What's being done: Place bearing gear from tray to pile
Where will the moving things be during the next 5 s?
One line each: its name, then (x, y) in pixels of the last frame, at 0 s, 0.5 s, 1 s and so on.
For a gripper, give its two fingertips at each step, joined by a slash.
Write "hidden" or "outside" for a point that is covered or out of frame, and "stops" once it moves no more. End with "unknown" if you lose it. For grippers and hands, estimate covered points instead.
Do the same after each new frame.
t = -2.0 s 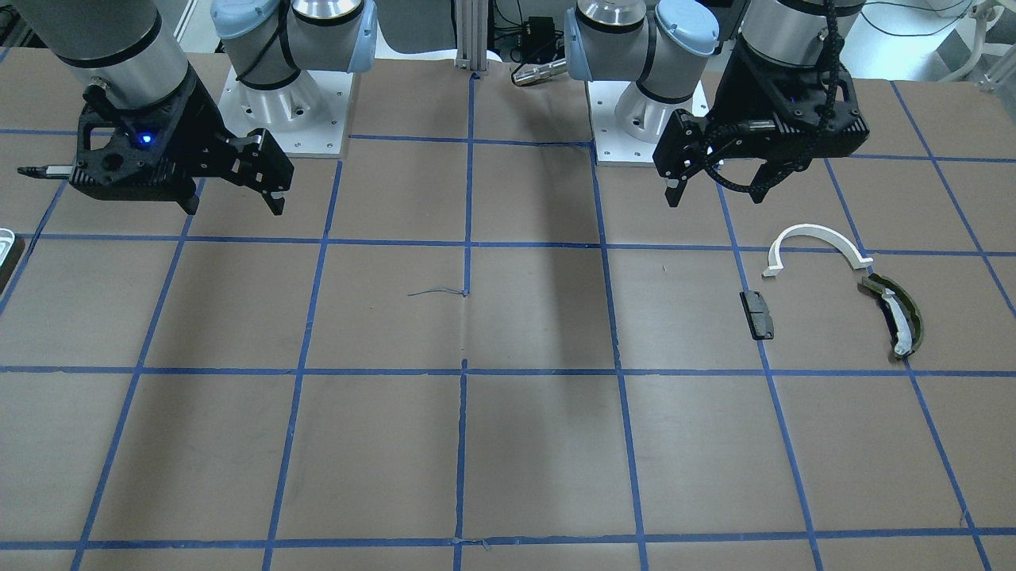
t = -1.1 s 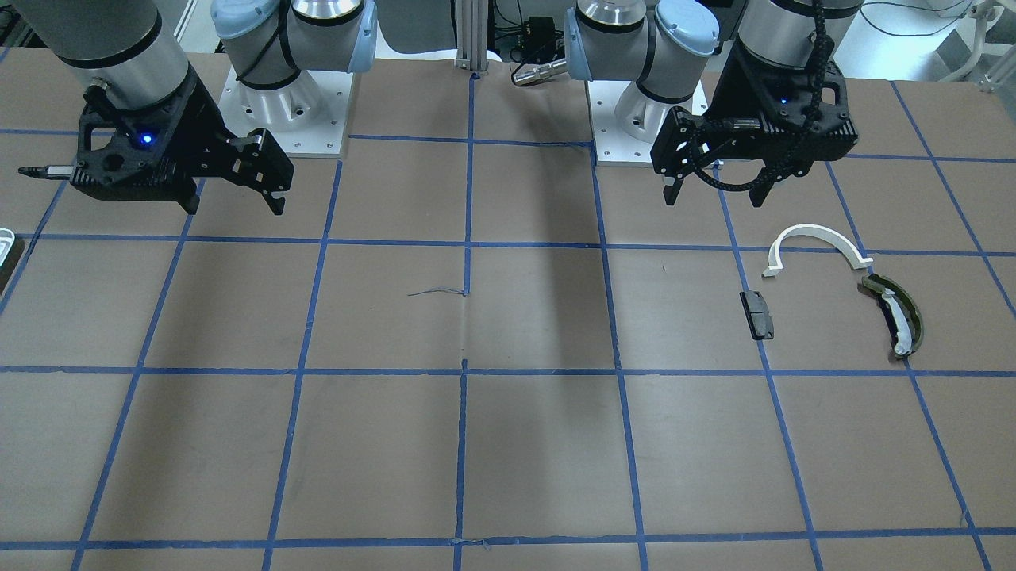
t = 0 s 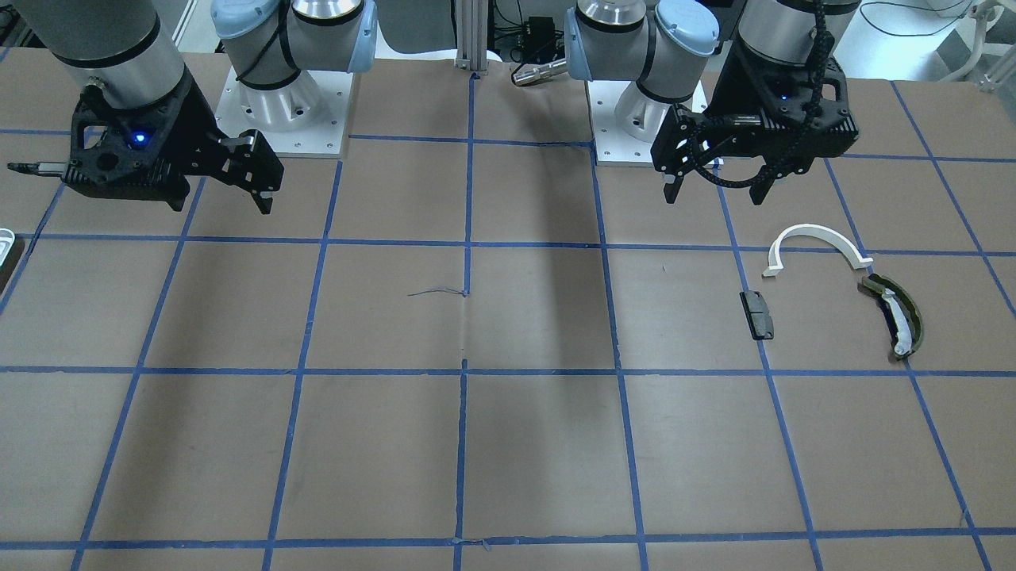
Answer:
robot's right gripper: (267, 208)/(187, 205) (276, 208)/(197, 206) (267, 214)/(188, 212) (149, 231)/(74, 219) (49, 226)/outside outside outside outside outside outside outside

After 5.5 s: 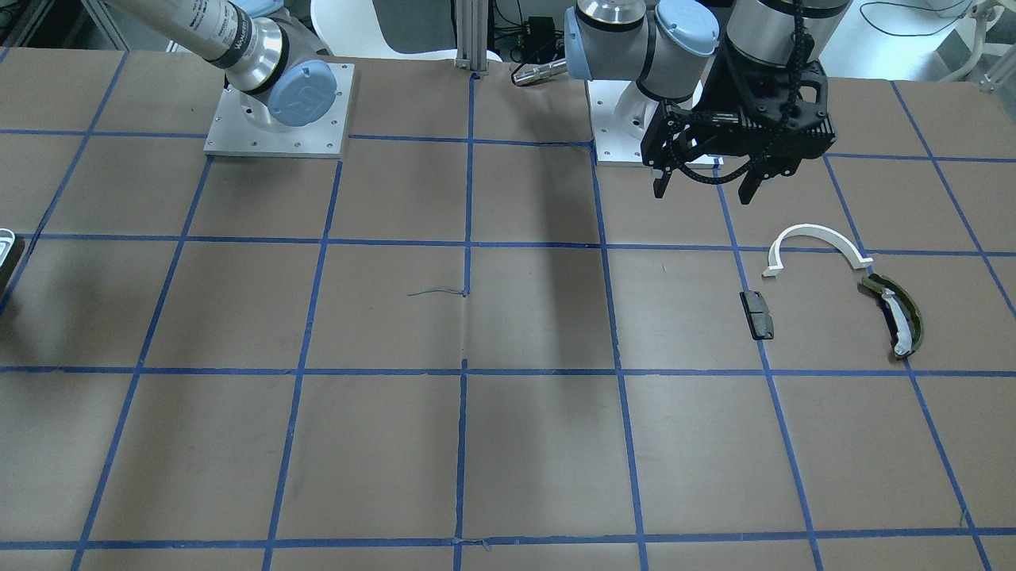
robot's left gripper: (738, 200)/(661, 194) (737, 200)/(660, 194) (737, 201)/(660, 194) (737, 201)/(660, 195) (737, 200)/(660, 194) (738, 200)/(660, 194) (737, 200)/(660, 194) (741, 199)/(664, 193) (738, 208)/(662, 204) (677, 254)/(606, 251) (573, 318)/(507, 320)
robot's right gripper: outside outside outside (22, 329)/(4, 326) (206, 358)/(190, 356) (352, 343)/(337, 341) (434, 328)/(419, 328) (468, 316)/(453, 316) (468, 321)/(431, 322) (335, 350)/(277, 344) (135, 341)/(75, 332)

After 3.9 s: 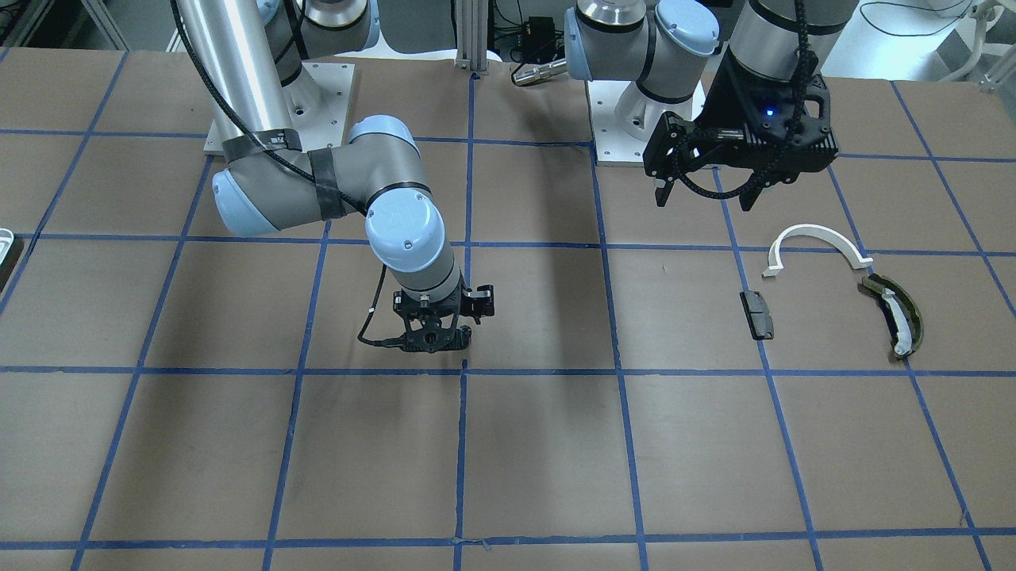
robot's left gripper: (739, 206)/(662, 202) (688, 246)/(617, 243) (581, 313)/(515, 314) (520, 330)/(461, 339) (494, 328)/(441, 336) (492, 317)/(442, 322) (494, 331)/(444, 336) (491, 329)/(451, 333) (480, 333)/(461, 335) (485, 333)/(467, 335) (569, 332)/(550, 331)
robot's right gripper: (472, 318)/(440, 320) (354, 348)/(298, 344) (155, 344)/(96, 336) outside outside outside outside outside outside outside outside

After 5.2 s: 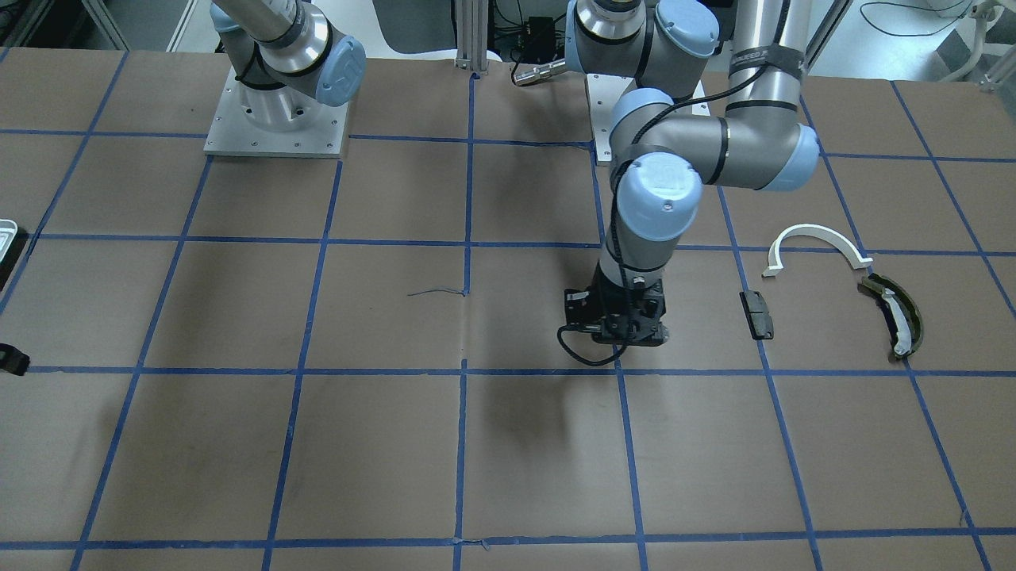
robot's left gripper: (617, 332)/(598, 331) (721, 323)/(702, 321) (808, 312)/(791, 311) (817, 312)/(799, 310) (834, 314)/(781, 311) (771, 319)/(714, 319) (677, 318)/(622, 325) (578, 318)/(523, 324) (506, 310)/(450, 321) stops
robot's right gripper: (26, 368)/(11, 365) (207, 382)/(193, 377) (372, 363)/(358, 357) (443, 342)/(430, 337) (470, 322)/(457, 317) (480, 327)/(456, 319) (392, 355)/(337, 338) (238, 278)/(174, 262) (178, 205)/(102, 187) (223, 201)/(145, 188) (279, 197)/(203, 190)

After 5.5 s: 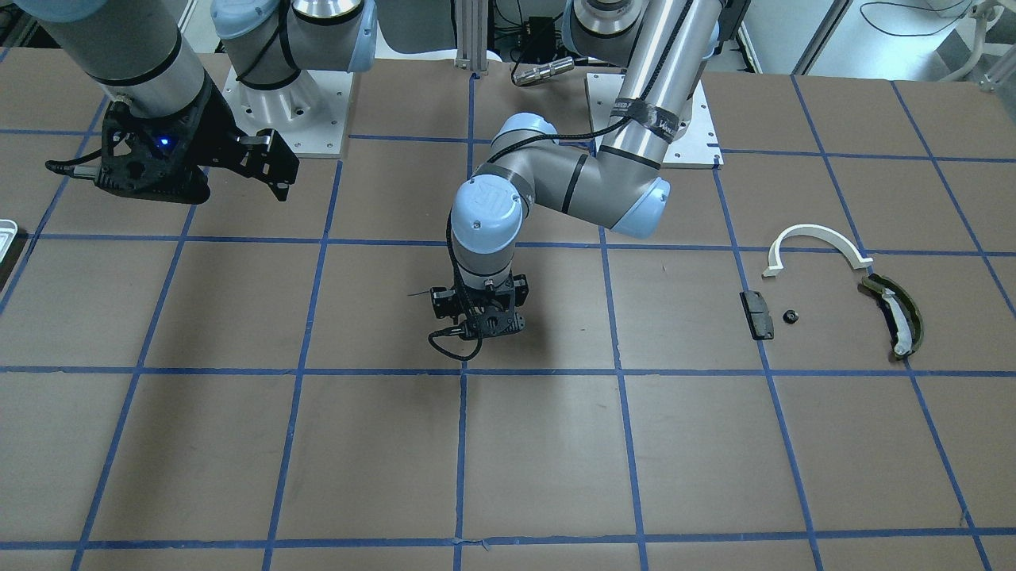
robot's left gripper: (500, 312)/(455, 319) (486, 320)/(467, 323) (491, 326)/(477, 328) (585, 333)/(570, 335) (743, 329)/(728, 329) (820, 319)/(805, 318) (817, 318)/(803, 317) (817, 311)/(804, 309) (808, 307)/(795, 306) (821, 309)/(793, 306) (844, 319)/(788, 317)

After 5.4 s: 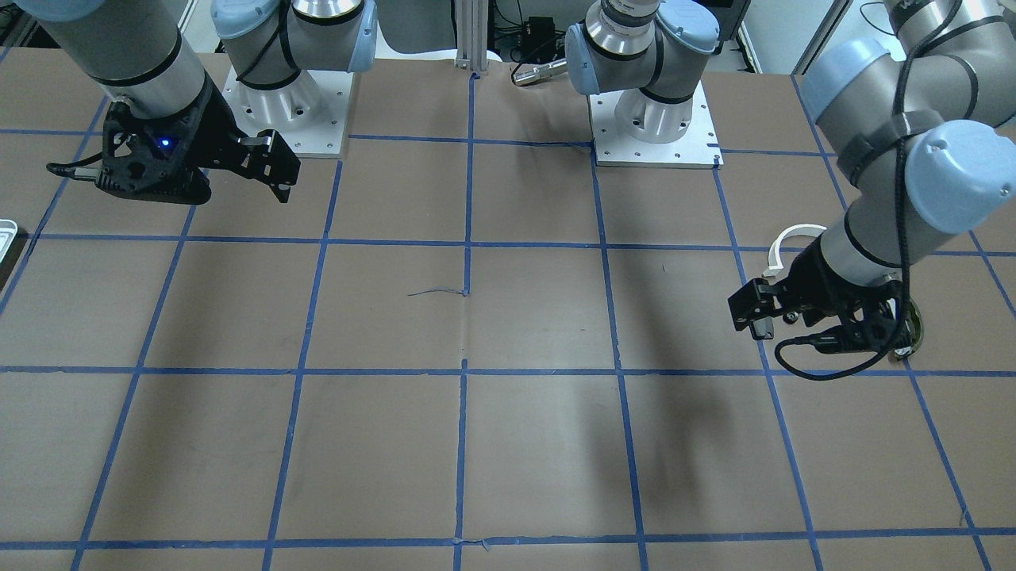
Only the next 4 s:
robot's left gripper: (802, 320)/(739, 323) (743, 272)/(670, 275) (750, 196)/(672, 196) (753, 190)/(675, 189) (754, 198)/(675, 196) stops

